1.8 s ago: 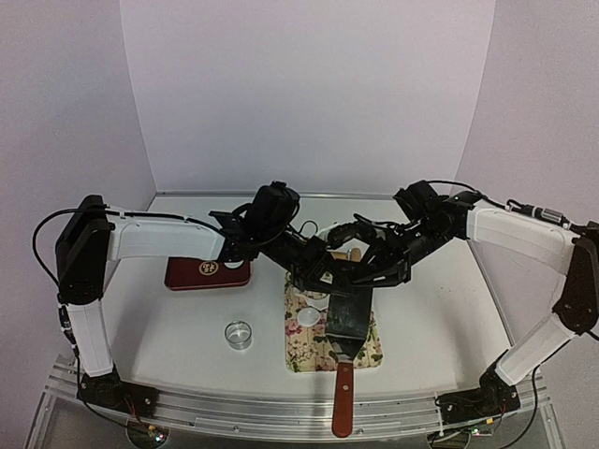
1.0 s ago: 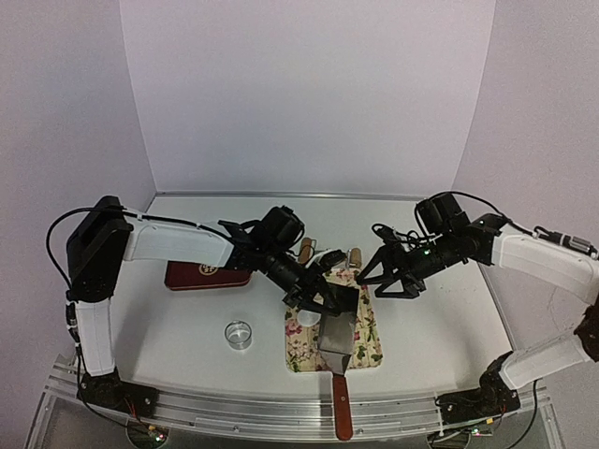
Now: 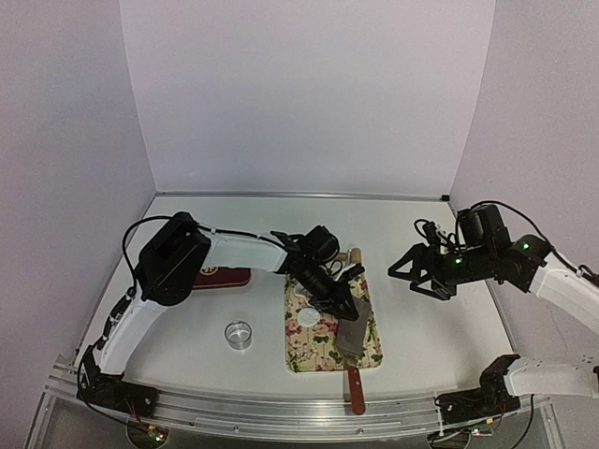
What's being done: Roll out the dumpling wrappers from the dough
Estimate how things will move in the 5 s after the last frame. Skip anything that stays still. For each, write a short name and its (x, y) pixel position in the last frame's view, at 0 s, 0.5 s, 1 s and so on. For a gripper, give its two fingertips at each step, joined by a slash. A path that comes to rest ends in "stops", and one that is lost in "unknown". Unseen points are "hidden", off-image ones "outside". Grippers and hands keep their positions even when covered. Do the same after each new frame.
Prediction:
metal spatula with wooden handle: (353, 345) (351, 341) (349, 337) (349, 337) (345, 336) (340, 335) (335, 333) (330, 332) (306, 329) (299, 348) (308, 353)
left gripper: (356, 321)/(358, 317) (347, 303)/(359, 301) (339, 302)/(361, 302) (329, 368)/(367, 370) (324, 382)/(361, 384) (320, 382)/(352, 384) (316, 382)/(344, 384) (312, 382)/(335, 384) (284, 387)/(309, 391) (271, 404)/(298, 408) (284, 408)/(306, 406)
right gripper: (387, 273)/(410, 287) (386, 271)/(409, 285) (386, 273)/(410, 286) (390, 289)/(417, 299) (391, 293)/(419, 302) (392, 293)/(419, 302) (392, 293)/(419, 301) (392, 294)/(419, 301) (373, 294)/(398, 306) (360, 287)/(380, 303) (363, 295)/(384, 310)

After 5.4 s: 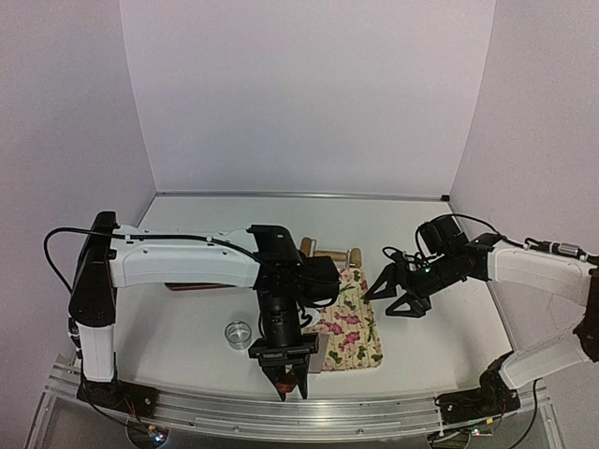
metal spatula with wooden handle: (306, 349) (304, 345) (302, 342) (304, 340) (304, 337) (308, 338) (307, 335) (306, 333) (306, 331) (306, 329) (305, 323)
left gripper: (284, 401)/(305, 398) (285, 396)/(306, 393) (285, 391)/(306, 388) (287, 390)/(308, 387) (291, 387)/(312, 384) (294, 395)/(315, 391) (291, 393)/(312, 390) (289, 391)/(310, 388) (290, 388)/(310, 386) (290, 386)/(310, 383) (290, 378)/(308, 375)

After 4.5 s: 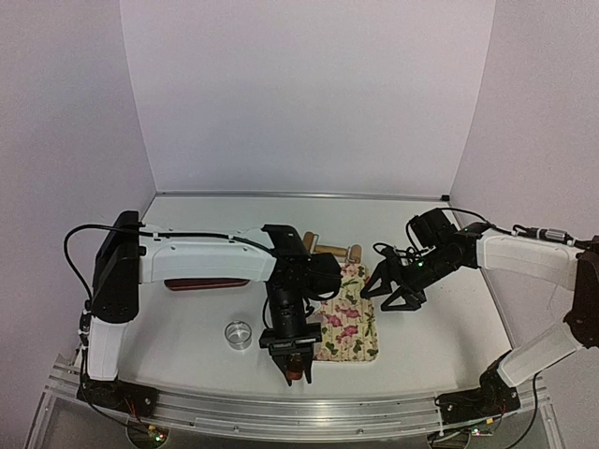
metal spatula with wooden handle: (306, 329) (305, 323) (305, 316) (298, 316) (289, 314) (277, 311) (270, 310) (267, 308) (290, 292) (314, 282) (350, 295)
floral tray: (328, 312) (328, 312) (328, 312) (322, 310) (317, 310) (312, 310) stops
white dough sheet with cut circle: (313, 293) (313, 292) (312, 290) (311, 287) (307, 284) (302, 281) (298, 286) (297, 287) (297, 287) hidden hidden
left gripper: (290, 386)/(310, 384) (290, 378)/(308, 376) (288, 372)/(306, 370) (279, 367)/(297, 368) (271, 362)/(289, 364) (263, 356)/(282, 357) (261, 355)/(280, 355) (257, 354)/(277, 354) (274, 339)/(296, 340) (292, 334)/(315, 335) (329, 346)/(351, 347)
right gripper: (360, 297)/(381, 310) (360, 296)/(381, 308) (361, 294)/(382, 307) (362, 293)/(385, 305) (364, 292)/(387, 303) (365, 290)/(389, 301) (364, 288)/(389, 299) (356, 281)/(380, 290) (349, 270)/(374, 278) (364, 262)/(390, 274) (398, 259)/(424, 273)

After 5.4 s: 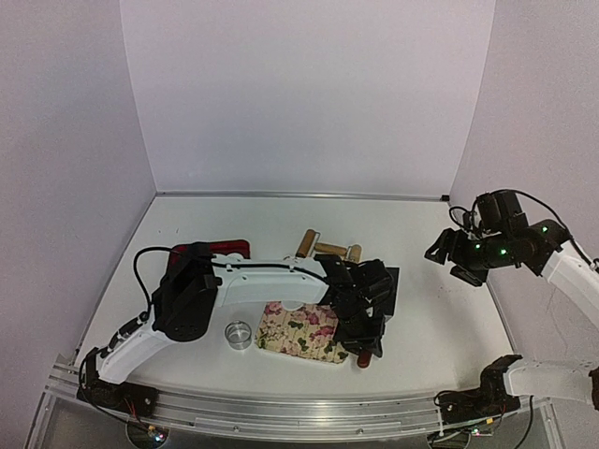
white dough sheet with cut circle: (297, 287) (297, 287) (297, 287) (297, 287) (297, 287) (300, 287) (304, 286) (311, 287) (314, 293) (309, 303) (306, 308)
left gripper: (358, 355)/(380, 356) (347, 350)/(376, 348) (328, 335)/(364, 329) (279, 268)/(304, 258) (279, 282)/(302, 270) (285, 283)/(300, 274) (291, 283)/(299, 277) (303, 281)/(308, 277) (314, 282)/(317, 278) (315, 289)/(318, 286) (316, 293)/(319, 289)
right gripper: (425, 256)/(450, 272) (422, 260)/(449, 273) (420, 260)/(448, 273) (418, 259)/(445, 272) (415, 250)/(442, 263) (412, 248)/(440, 260) (410, 247)/(437, 257) (396, 245)/(420, 257) (367, 257)/(382, 272) (336, 279)/(340, 298) (318, 290)/(315, 312)

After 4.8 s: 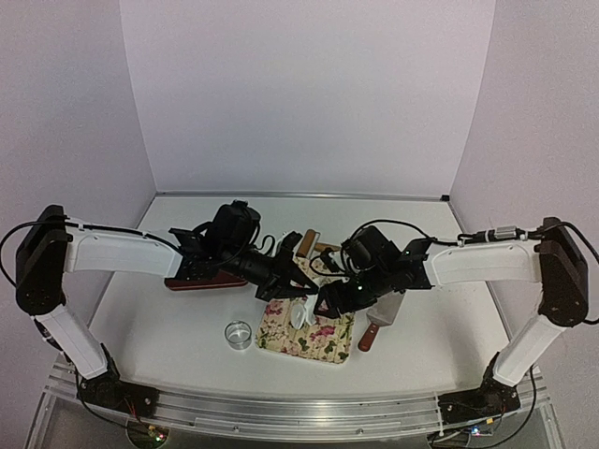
white dough sheet with cut circle: (305, 310) (309, 306) (313, 302) (312, 299) (309, 311) (307, 317) (305, 316) (302, 315) (304, 310) (307, 303) (311, 296)
left gripper: (316, 294)/(319, 290) (316, 290)/(319, 286) (315, 286)/(318, 282) (299, 294)/(306, 290) (297, 303)/(315, 297) (298, 309)/(321, 303) (305, 311)/(325, 309) (311, 313)/(328, 314) (315, 305)/(328, 306) (319, 291)/(327, 290) (322, 278)/(325, 274)
right gripper: (318, 292)/(314, 313) (316, 286)/(316, 309) (315, 281)/(317, 304) (320, 288)/(330, 299) (323, 287)/(335, 296) (333, 282)/(347, 291) (354, 272)/(371, 281) (374, 262)/(396, 272) (368, 262)/(389, 275) (348, 266)/(365, 286) (327, 270)/(340, 297)

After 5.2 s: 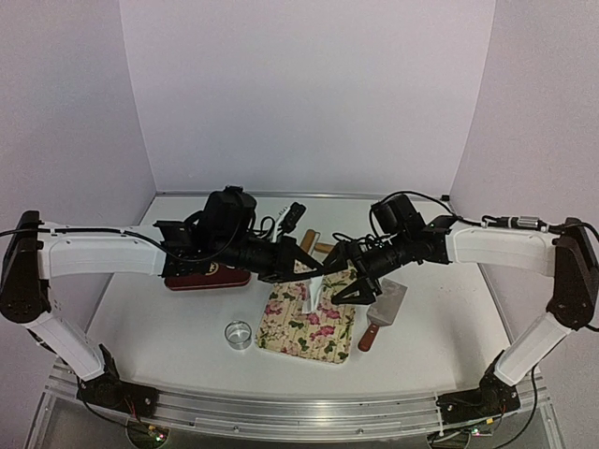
white dough sheet with cut circle: (313, 294) (301, 276) (294, 300) (296, 312) (307, 309) (314, 312) (314, 312) (314, 312) (316, 311) stops
left gripper: (323, 273)/(325, 268) (306, 248)/(307, 243) (303, 277)/(306, 274) (309, 291)/(314, 288) (315, 283)/(328, 280) (307, 288)/(329, 285) (299, 305)/(320, 300) (295, 319)/(312, 313) (305, 315)/(313, 311) (311, 313)/(316, 308) (314, 311)/(319, 307)
right gripper: (320, 271)/(331, 301) (312, 285)/(329, 311) (316, 273)/(334, 288) (325, 271)/(346, 279) (332, 283)/(357, 290) (330, 290)/(354, 296) (326, 296)/(346, 301) (322, 301)/(340, 305) (318, 302)/(338, 307) (319, 302)/(336, 306) (323, 302)/(336, 306)

